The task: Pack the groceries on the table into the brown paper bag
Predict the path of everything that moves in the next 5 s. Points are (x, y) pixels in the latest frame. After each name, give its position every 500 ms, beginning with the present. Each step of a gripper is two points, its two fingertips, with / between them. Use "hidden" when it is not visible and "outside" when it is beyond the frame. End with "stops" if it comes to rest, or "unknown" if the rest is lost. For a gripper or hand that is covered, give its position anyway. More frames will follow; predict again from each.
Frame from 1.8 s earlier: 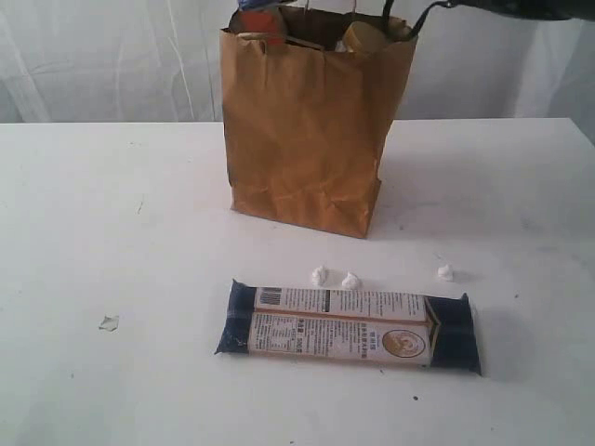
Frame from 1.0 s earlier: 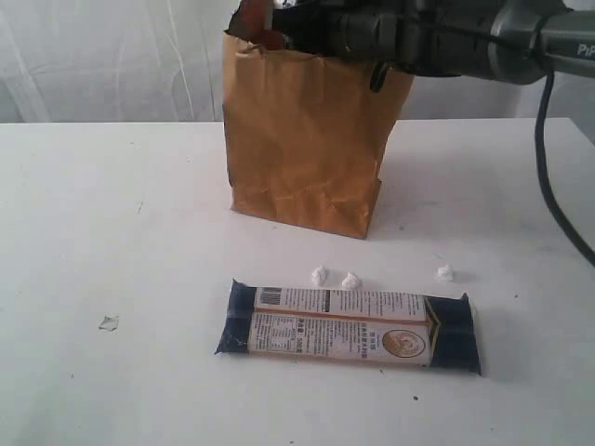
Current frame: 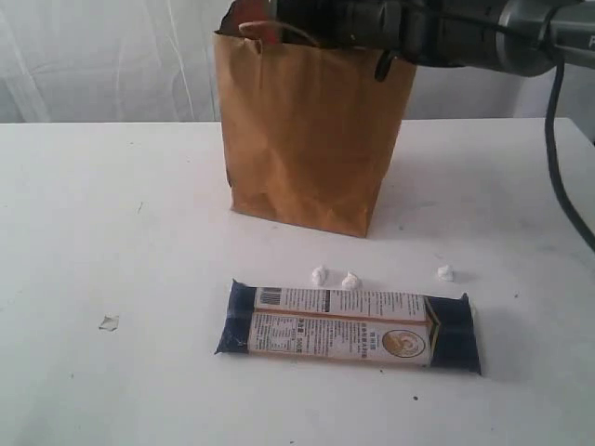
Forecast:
robot's right gripper: (288, 13)/(333, 17) (336, 29)/(375, 30) (530, 103)/(531, 103) (531, 205)/(531, 205) outside (434, 272)/(434, 271) (363, 325)/(364, 317) (318, 356)/(340, 268) (307, 348)/(309, 260) (307, 393)/(309, 302) (309, 358)/(336, 278)

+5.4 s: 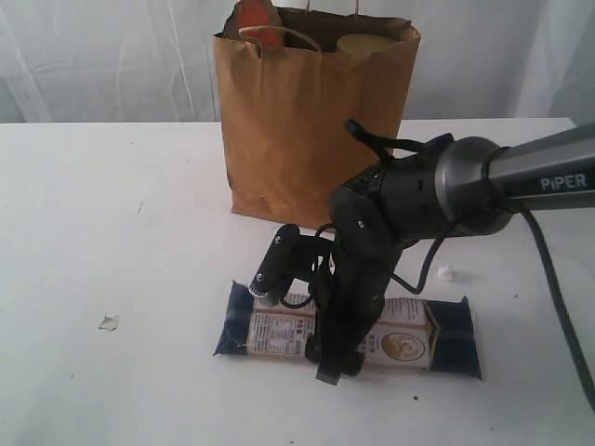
long spaghetti packet with blue ends: (349, 329) (331, 305) (314, 274) (302, 218) (291, 162) hidden hidden hidden (321, 9) (315, 19) (308, 37)
robot's right gripper: (328, 374)/(348, 305) (339, 357)/(348, 324) (307, 286)/(317, 265) (292, 229)/(307, 210) (280, 176)/(301, 160) outside outside outside outside outside (296, 18)/(325, 16)

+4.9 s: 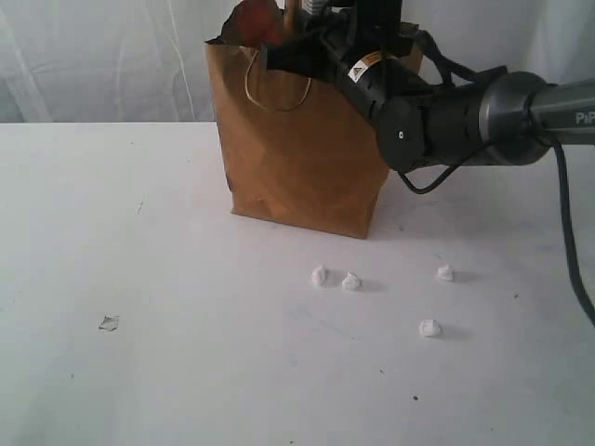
long spaghetti packet with blue ends: (307, 33) (314, 56) hidden (340, 74) stops
robot's right gripper: (300, 19)/(321, 18) (294, 2)/outside (294, 2)/outside outside outside (333, 14)/(333, 14) (536, 106)/(536, 106) (521, 211)/(523, 210) (455, 245)/(486, 237) (441, 269)/(470, 262) (440, 269)/(456, 266)

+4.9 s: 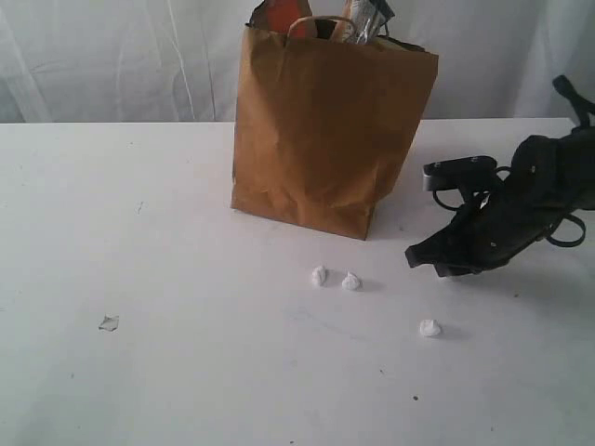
small white lump: hidden (445, 271) (445, 271) hidden hidden (437, 181) hidden hidden hidden hidden hidden
robot's right gripper: (438, 272)/(459, 267) (447, 267)/(448, 267) (451, 202)/(460, 200) (431, 278)/(456, 270) (439, 270)/(443, 269) outside (408, 4)/(411, 4) (367, 3)/(369, 3) (339, 10)/(369, 7) (350, 12)/(379, 3) (476, 98)/(476, 98)

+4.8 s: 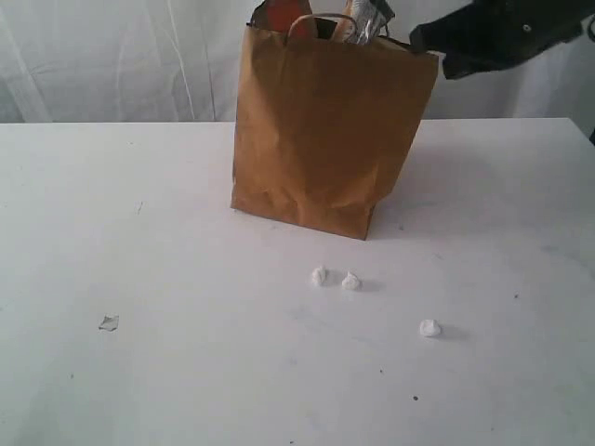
robot's right gripper: (450, 74)/(450, 73) (427, 271)/(428, 271) (412, 330)/(432, 313) (421, 335)/(431, 326) (410, 176)/(414, 173) outside outside outside (370, 18)/(409, 10) (440, 128)/(440, 127) (360, 279)/(379, 266)

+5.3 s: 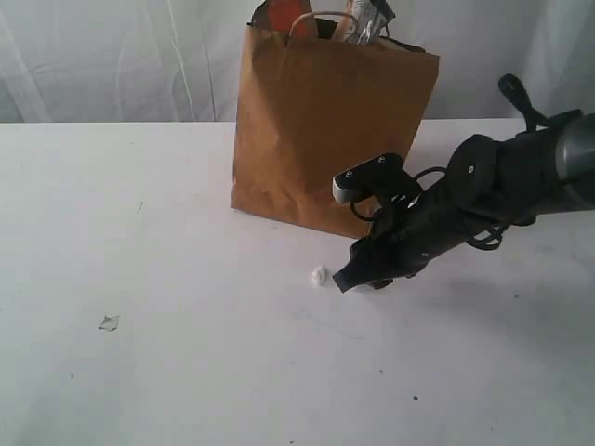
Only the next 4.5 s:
robot's right gripper: (352, 278)/(377, 262) (324, 287)/(346, 268) (330, 289)/(343, 278) (327, 263)/(333, 259) outside outside outside outside (328, 3)/(357, 6) (407, 47)/(407, 47)

